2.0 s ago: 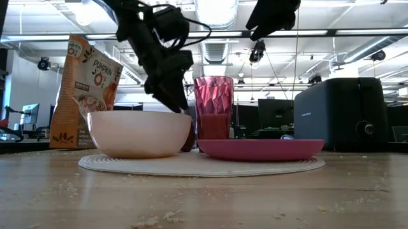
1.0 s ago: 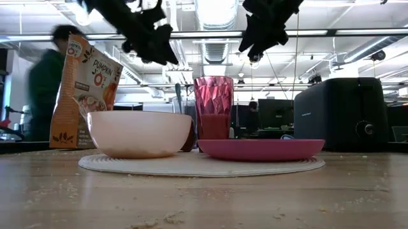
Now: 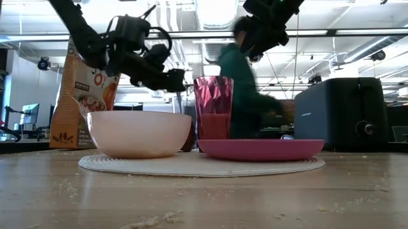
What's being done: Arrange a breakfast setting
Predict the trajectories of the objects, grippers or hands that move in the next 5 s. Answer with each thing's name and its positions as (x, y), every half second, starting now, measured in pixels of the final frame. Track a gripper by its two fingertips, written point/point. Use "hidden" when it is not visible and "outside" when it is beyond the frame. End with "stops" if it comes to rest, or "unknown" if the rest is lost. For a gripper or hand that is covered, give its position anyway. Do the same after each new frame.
robot's left gripper: (173, 88)/(184, 90) (180, 94)/(187, 94) (180, 96)/(182, 96) (181, 96)/(183, 96) (184, 97)/(188, 97) (183, 94)/(188, 95) (178, 89)/(183, 90) (175, 89)/(180, 90) (176, 90)/(181, 91) (182, 88)/(186, 88) (182, 93)/(187, 93)
robot's right gripper: (242, 49)/(250, 55) (244, 54)/(252, 58) (246, 56)/(253, 60) (246, 56)/(253, 60) (246, 56)/(253, 61) (247, 57)/(254, 61) (250, 62)/(257, 66) (252, 66)/(259, 69) stops

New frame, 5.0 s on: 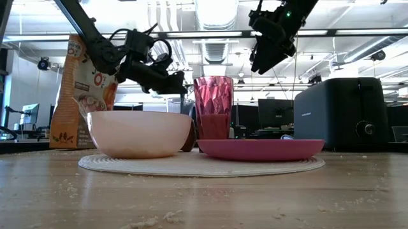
spoon with teal handle: (181, 115) (181, 115) (181, 115) (181, 115) (181, 115) (181, 115) (180, 115) (177, 115) (177, 107) (173, 82) (176, 57)
robot's left gripper: (182, 93)/(187, 93) (177, 93)/(182, 94) (179, 93)/(183, 93) (179, 93)/(183, 93) (181, 90)/(184, 90) (186, 90)/(190, 91) (186, 95)/(189, 95) (187, 95)/(187, 95) (188, 82)/(188, 82) (182, 59)/(182, 59) (179, 28)/(179, 28)
robot's right gripper: (253, 68)/(259, 71) (253, 68)/(259, 71) (253, 69)/(259, 71) (253, 69)/(259, 71) (253, 68)/(259, 71) (253, 68)/(259, 71) (254, 69)/(259, 71) (254, 69)/(259, 71) (254, 69)/(259, 71) (253, 69)/(260, 72) (230, 46)/(238, 54)

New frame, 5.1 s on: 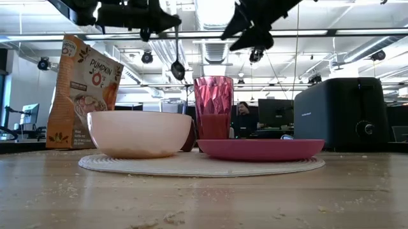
spoon with teal handle: (177, 52) (189, 31) (185, 18) (199, 13) (213, 9) (218, 6) (220, 4) (225, 2) (222, 5) (221, 2) (221, 1)
robot's left gripper: (181, 23)/(181, 23) outside outside outside outside outside outside outside outside outside outside
robot's right gripper: (225, 38)/(232, 48) (218, 11)/(221, 25) outside/(221, 17) outside/(213, 1) outside/(207, 4) outside outside outside outside outside/(214, 1) outside

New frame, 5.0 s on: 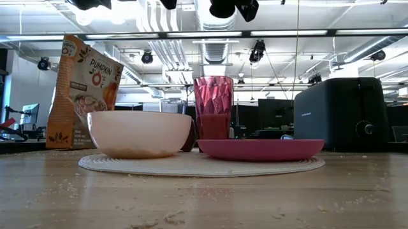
spoon with teal handle: (221, 1) (227, 4) (221, 6) (216, 8) (213, 10) (213, 9) (212, 9) (210, 5) (178, 28) (109, 47) (62, 78)
robot's left gripper: outside outside outside outside outside outside outside outside (190, 8)/(190, 8) (126, 18)/(126, 18) (67, 64)/(67, 64)
robot's right gripper: outside (220, 8)/(220, 8) (221, 25)/(221, 25) (215, 23)/(216, 23) (212, 13)/(212, 13) (213, 14)/(213, 14) (213, 14)/(214, 14) (218, 16)/(223, 15) (243, 13)/(248, 13) (257, 20)/(261, 19) (274, 14)/(278, 15)

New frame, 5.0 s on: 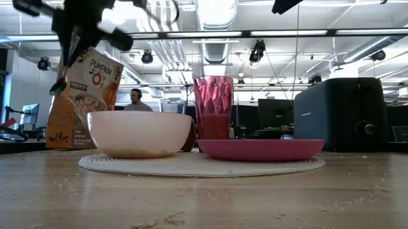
spoon with teal handle: (62, 78) (91, 108) (87, 124) (89, 125) (91, 126) (92, 126) (92, 126) (92, 127) (76, 130) (76, 136) (80, 136)
robot's left gripper: (67, 64)/(67, 64) (88, 110)/(88, 110) (87, 126)/(87, 126) (88, 127)/(88, 127) (87, 127)/(87, 127) (89, 128)/(89, 128) (89, 128)/(89, 128) (89, 130)/(89, 130) (75, 129)/(75, 129) (71, 135)/(71, 135) (78, 140)/(78, 140)
robot's right gripper: (274, 14)/(278, 15) (280, 28)/(284, 28) (288, 19)/(292, 21) (289, 14)/(288, 20) (310, 33)/(306, 39) (323, 36)/(319, 42) (328, 49)/(324, 55) (322, 60)/(321, 65) stops

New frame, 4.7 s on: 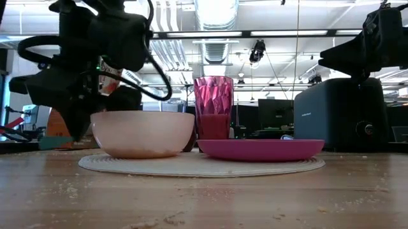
spoon with teal handle: (78, 139) (81, 134) (81, 133) (75, 145) (75, 154) stops
robot's left gripper: (77, 139)/(77, 139) (79, 133)/(79, 133) (79, 131)/(79, 131) (73, 135)/(72, 135) (81, 138)/(76, 137) (85, 89)/(80, 90) (127, 43)/(123, 44) (141, 39)/(139, 40) (157, 4)/(155, 4) (126, 17)/(124, 16) (103, 22)/(101, 21)

